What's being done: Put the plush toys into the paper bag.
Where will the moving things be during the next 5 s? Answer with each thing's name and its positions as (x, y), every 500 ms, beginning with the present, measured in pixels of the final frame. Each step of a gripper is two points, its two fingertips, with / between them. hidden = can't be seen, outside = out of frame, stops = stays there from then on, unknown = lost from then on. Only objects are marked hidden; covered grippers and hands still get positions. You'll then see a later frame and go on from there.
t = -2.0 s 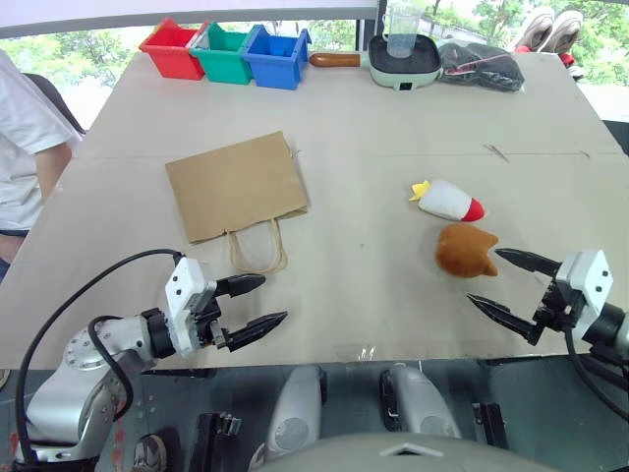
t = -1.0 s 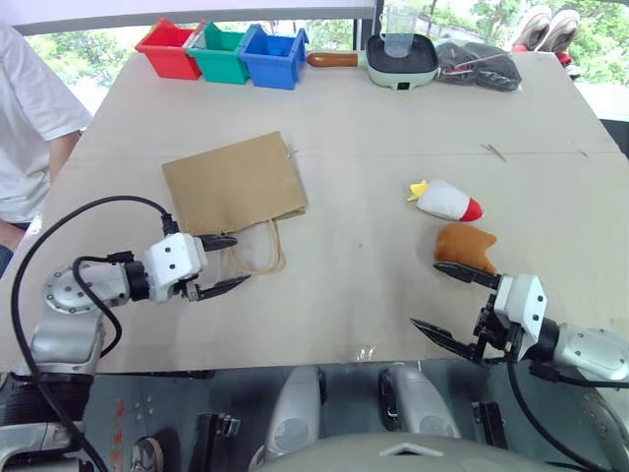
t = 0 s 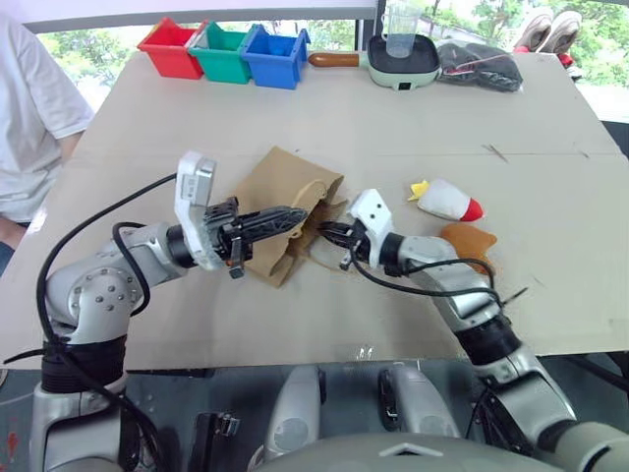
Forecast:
brown paper bag: (282, 215) (275, 218) (269, 210) (268, 206) (277, 201) (280, 207) (292, 212) (287, 212) (271, 222) (283, 218) (294, 217)
brown plush toy: (465, 251) (460, 248) (461, 249) (463, 250) (463, 250) (452, 237) (415, 171) (316, 216) (292, 221) hidden hidden
white and red rocket plush toy: (447, 201) (441, 200) (442, 201) (444, 202) (445, 201) (441, 198) (438, 198) (437, 198) (442, 199) (403, 203) (353, 208)
left gripper: (305, 211)/(308, 214) (322, 181)/(324, 185) (264, 103)/(268, 108) (258, 84)/(262, 88) (304, 138)/(307, 142) (318, 145)/(320, 149) (320, 148)/(322, 152) (325, 150)/(328, 154) (297, 154)/(300, 158) (298, 146)/(301, 150) (310, 137)/(312, 142)
right gripper: (319, 225)/(317, 229) (286, 227)/(284, 235) (285, 217)/(282, 225) (285, 217)/(282, 226) (383, 182)/(352, 222) (459, 225)/(443, 245) (425, 162)/(418, 173) (314, 206)/(313, 215) (322, 203)/(310, 236) (358, 191)/(346, 217) (350, 198)/(343, 213)

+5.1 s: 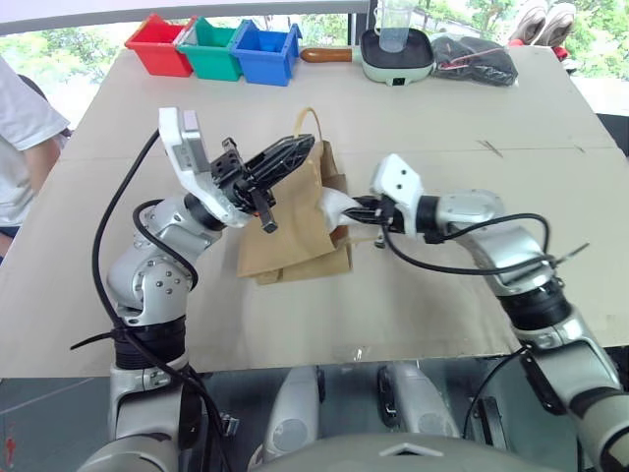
brown paper bag: (297, 216) (283, 218) (272, 222) (272, 225) (302, 224) (302, 226) (311, 193) (314, 195) (315, 191) (333, 155) (338, 154)
brown plush toy: hidden hidden hidden hidden hidden hidden hidden (320, 192) (326, 189) (359, 167) (358, 165)
white and red rocket plush toy: (343, 209) (316, 217) (300, 229) (300, 233) (329, 220) (329, 218) (317, 189) (331, 194) (328, 191) (317, 171) hidden
left gripper: (313, 136)/(314, 141) (320, 145)/(323, 149) (324, 154)/(326, 158) (316, 151)/(319, 155) (300, 125)/(303, 130) (305, 139)/(308, 143) (244, 87)/(248, 91) (250, 113)/(253, 118) (239, 115)/(242, 119) (213, 78)/(218, 83) (243, 128)/(259, 142)
right gripper: (348, 200)/(342, 212) (324, 206)/(319, 228) (308, 217)/(307, 249) (327, 224)/(322, 256) (401, 229)/(379, 241) (364, 206)/(361, 207) (362, 106)/(358, 112) (387, 168)/(378, 175) (380, 140)/(374, 144) (363, 44)/(359, 49) (389, 123)/(378, 136)

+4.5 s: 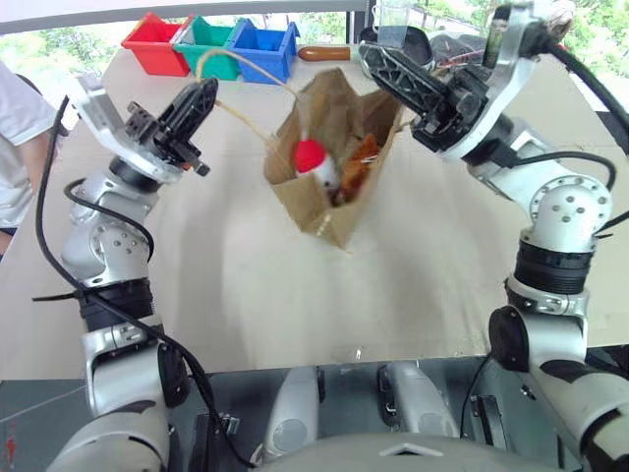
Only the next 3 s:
brown paper bag: (333, 155) (338, 154) (342, 152) (342, 146) (338, 139) (346, 143) (360, 196)
white and red rocket plush toy: (317, 171) hidden hidden (316, 161) (316, 157) hidden hidden
left gripper: (213, 78)/(218, 83) (243, 128)/(259, 142) (273, 170)/(299, 191) (297, 171)/(330, 190) (294, 163)/(323, 173) (303, 166)/(307, 168) (299, 203)/(302, 206)
right gripper: (363, 44)/(359, 49) (389, 123)/(378, 136) (395, 185)/(382, 202) (332, 184)/(329, 190) (330, 193)/(324, 205) (386, 193)/(366, 230) (473, 217)/(446, 259)

